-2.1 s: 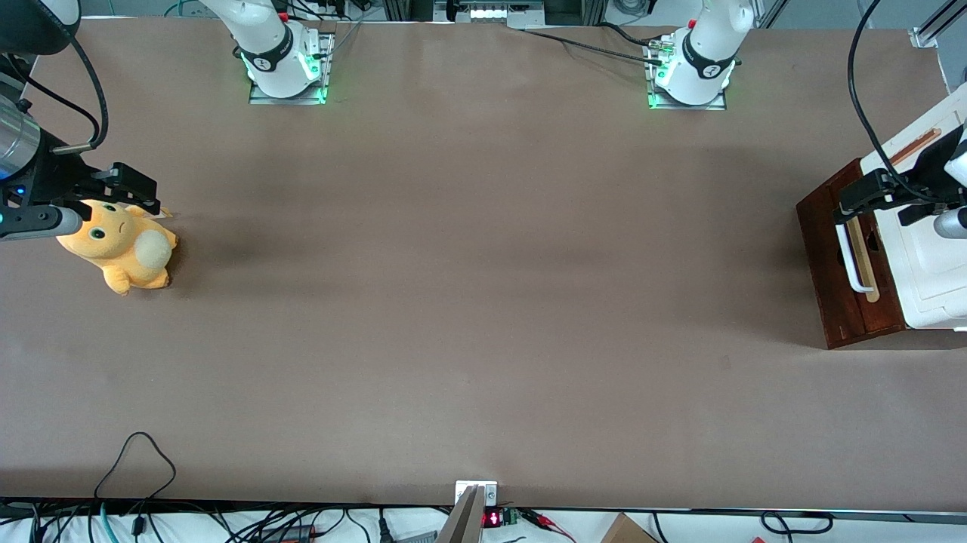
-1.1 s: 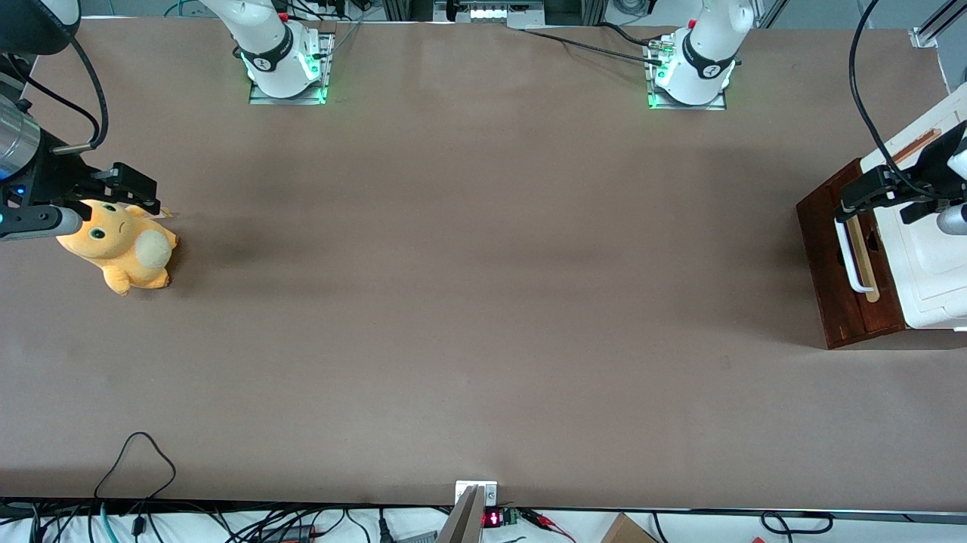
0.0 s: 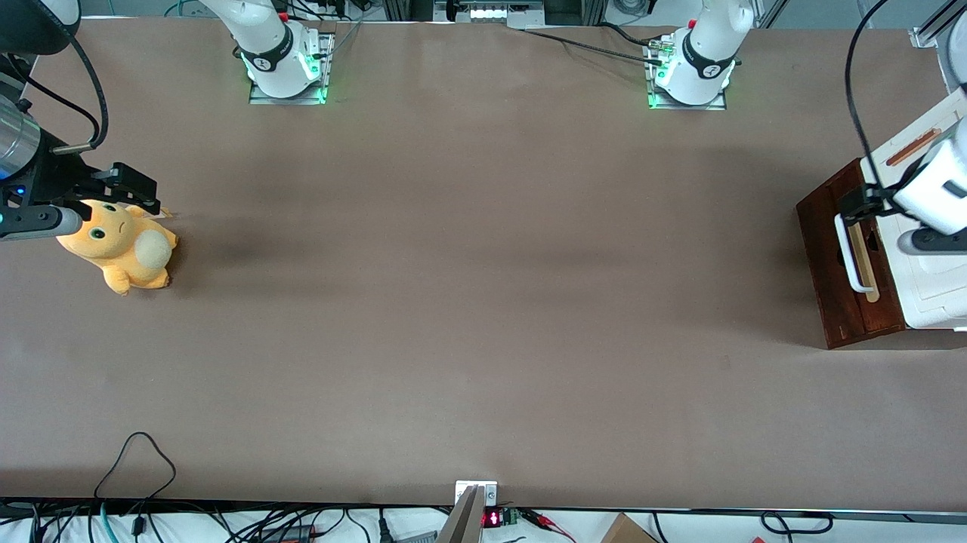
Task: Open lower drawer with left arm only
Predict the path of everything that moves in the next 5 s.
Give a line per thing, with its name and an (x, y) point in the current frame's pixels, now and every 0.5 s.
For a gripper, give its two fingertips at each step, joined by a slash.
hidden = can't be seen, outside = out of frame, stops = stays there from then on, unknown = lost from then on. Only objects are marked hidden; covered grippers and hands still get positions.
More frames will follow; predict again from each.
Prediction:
gripper: (848, 220)/(919, 218) (823, 233)/(892, 229) (818, 237)/(880, 233) (817, 246)/(872, 245) (830, 247)/(878, 243) (817, 246)/(858, 242) (811, 243)/(850, 241) (821, 240)/(859, 239) (826, 241)/(864, 240) stops

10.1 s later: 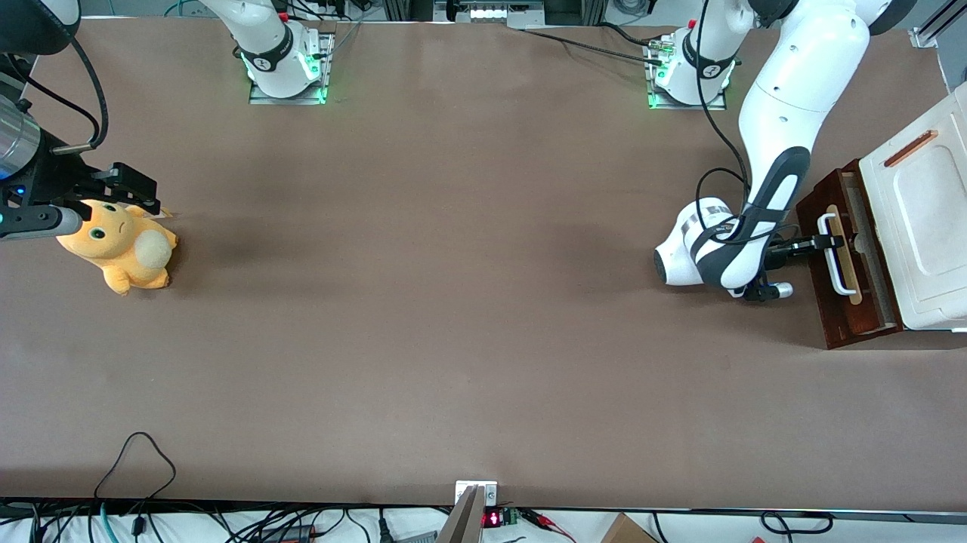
wooden drawer with white handle: (887, 250) (884, 250) (876, 250) (865, 250) (858, 250) (852, 250) stops
gripper: (838, 241)/(845, 240) (835, 241)/(842, 240) (826, 241)/(832, 239) (813, 239)/(820, 238) (807, 239)/(813, 237) (799, 239)/(806, 237) (797, 239)/(803, 237) (793, 239)/(799, 237) (791, 239)/(797, 237) (780, 232)/(788, 229) (754, 232)/(780, 224)

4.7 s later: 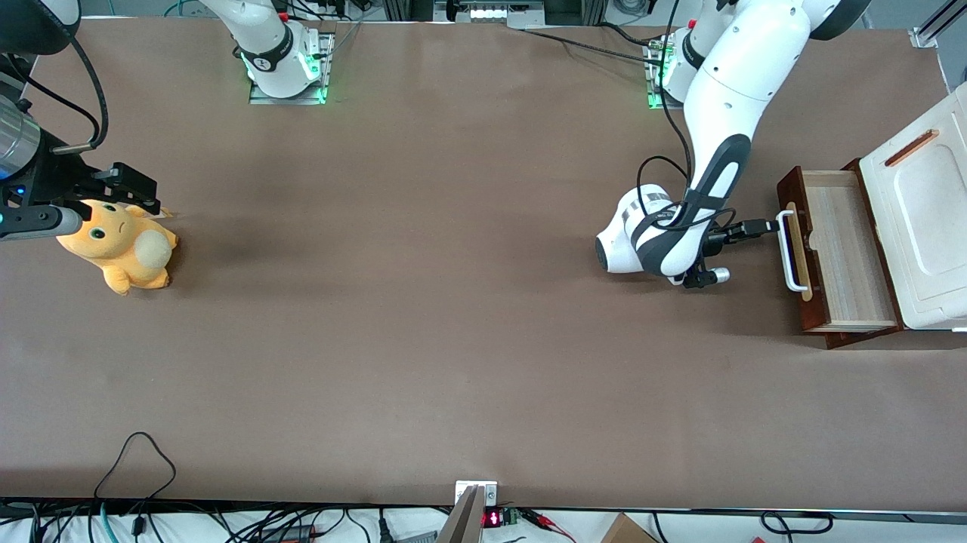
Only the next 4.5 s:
gripper: (762, 231)/(779, 225) (753, 232)/(780, 224) (752, 238)/(786, 230) (770, 236)/(822, 231) (785, 241)/(845, 232) (854, 230)/(921, 220) (842, 220)/(908, 212) (832, 222)/(896, 217) (840, 211)/(902, 208) (834, 211)/(895, 208)

